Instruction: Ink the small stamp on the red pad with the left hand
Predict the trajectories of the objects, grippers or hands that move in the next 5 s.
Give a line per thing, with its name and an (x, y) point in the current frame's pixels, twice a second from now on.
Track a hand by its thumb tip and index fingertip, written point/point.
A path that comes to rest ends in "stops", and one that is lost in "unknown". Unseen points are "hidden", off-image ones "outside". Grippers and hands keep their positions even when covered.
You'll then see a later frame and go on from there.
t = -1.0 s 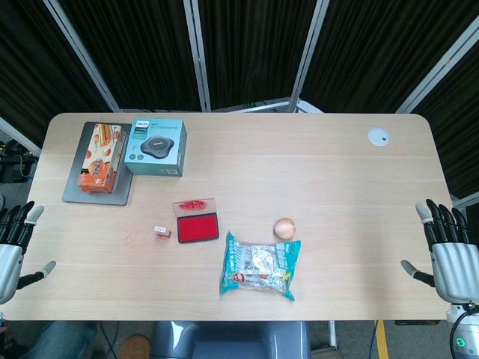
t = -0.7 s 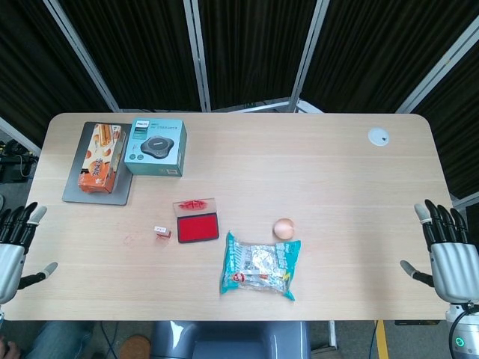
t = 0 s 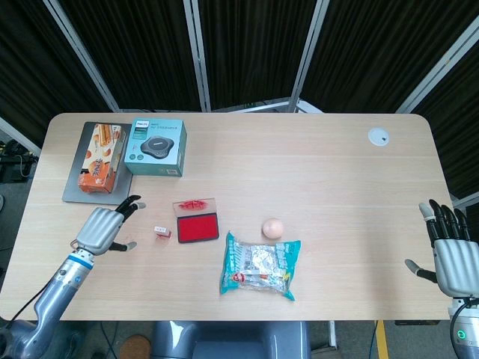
small red and white stamp: (162, 233) (162, 233) (162, 233) (162, 233) (162, 233) (162, 233) (164, 231) (177, 221) (191, 221) (195, 224) (197, 226)
pink ball: (273, 228) (275, 230) (284, 229) (284, 229) (279, 229) (274, 229) (280, 230) (281, 227) (278, 226) stops
left robot hand: (135, 244)/(144, 205) (154, 240)/(163, 211) (156, 237)/(162, 218) (159, 236)/(165, 221) (160, 235)/(165, 222) (162, 233)/(165, 224) (164, 231)/(167, 223) (177, 224)/(180, 215) (191, 224)/(194, 215) (195, 226)/(198, 218) (197, 228)/(200, 220)
right robot hand: (407, 261)/(421, 205) (409, 262)/(425, 205) (410, 262)/(426, 205) (412, 261)/(427, 205) (412, 260)/(428, 204) (412, 260)/(428, 204) (412, 260)/(428, 204) (414, 260)/(430, 203) (416, 258)/(434, 202) stops

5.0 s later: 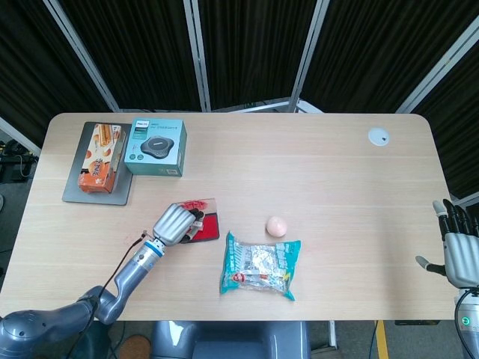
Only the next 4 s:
small red and white stamp: (197, 226) (197, 226) (196, 226) (179, 221) (159, 225) (161, 232) (156, 233) (153, 227) (153, 226)
left robot hand: (197, 228)/(201, 220) (197, 228)/(201, 220) (196, 228)/(200, 219) (180, 222)/(183, 214) (159, 226)/(162, 218) (161, 234)/(165, 224) (156, 241)/(162, 224) (151, 236)/(158, 217) (149, 227)/(150, 210)

